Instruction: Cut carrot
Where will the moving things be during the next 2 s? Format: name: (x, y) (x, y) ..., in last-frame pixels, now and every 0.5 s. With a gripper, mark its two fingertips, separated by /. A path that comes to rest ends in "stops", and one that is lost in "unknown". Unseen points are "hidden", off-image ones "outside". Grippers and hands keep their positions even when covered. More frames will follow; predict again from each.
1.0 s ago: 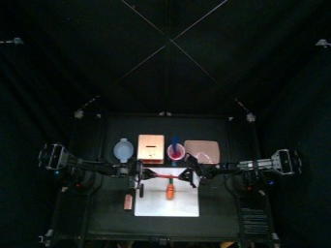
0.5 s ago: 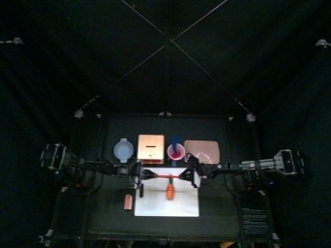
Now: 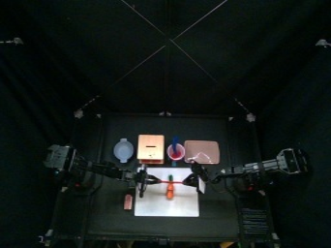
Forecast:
red knife: (172, 182) (175, 190) stops
robot's left gripper: (160, 183)/(159, 186) (163, 190)/(162, 194) stops
robot's right gripper: (185, 187)/(185, 186) (187, 193)/(187, 192) stops

